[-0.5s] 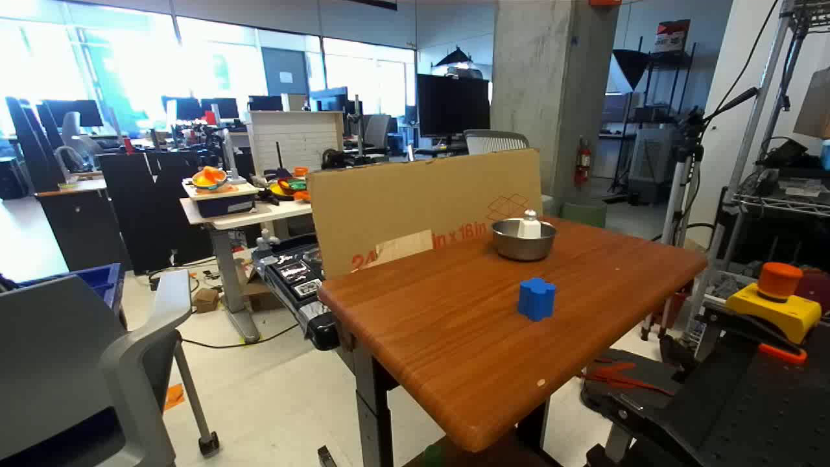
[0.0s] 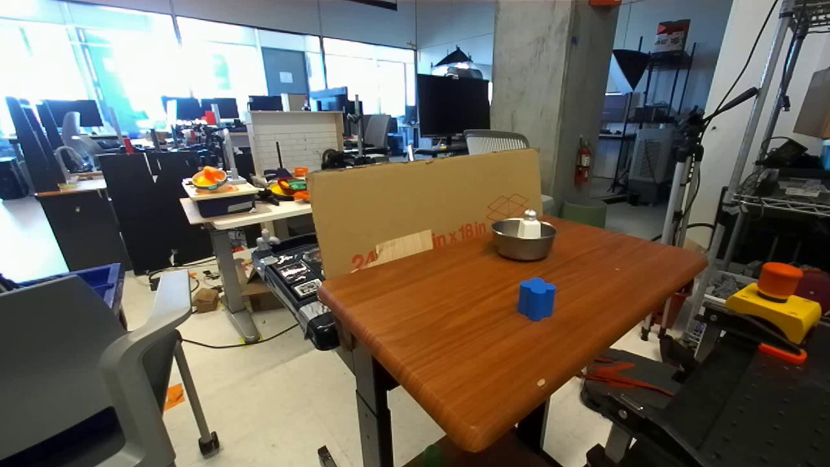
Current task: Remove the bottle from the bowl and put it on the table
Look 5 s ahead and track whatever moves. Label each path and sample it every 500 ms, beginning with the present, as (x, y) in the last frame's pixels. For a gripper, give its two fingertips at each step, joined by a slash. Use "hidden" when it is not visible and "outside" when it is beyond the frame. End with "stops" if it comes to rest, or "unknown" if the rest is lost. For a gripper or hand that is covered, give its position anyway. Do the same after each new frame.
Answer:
small white bottle with silver cap: (529, 232) (529, 232) (529, 232) (529, 232) (529, 232) (529, 232) (529, 232) (530, 230) (534, 223) (562, 226) (590, 228)
gripper: outside outside (662, 83)/(613, 83) (582, 124)/(532, 124) (559, 151)/(512, 153) (561, 181)/(517, 187) (560, 201)/(518, 212) (550, 215)/(525, 222) (544, 205)/(531, 210) (563, 145)/(551, 148) (624, 177)/(615, 182)

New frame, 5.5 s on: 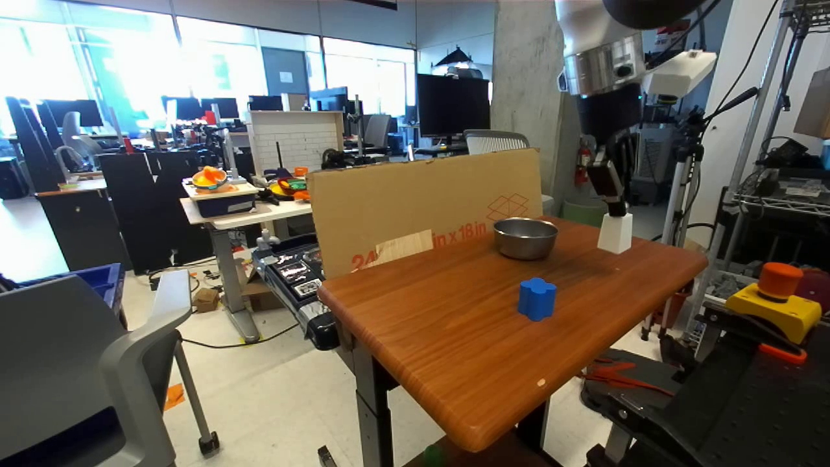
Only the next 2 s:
small white bottle with silver cap: (616, 231) (627, 245) (631, 250) stops
gripper: (624, 207)/(618, 215) (634, 225)/(630, 235) (637, 220)/(628, 240) (633, 181)/(614, 196) unknown

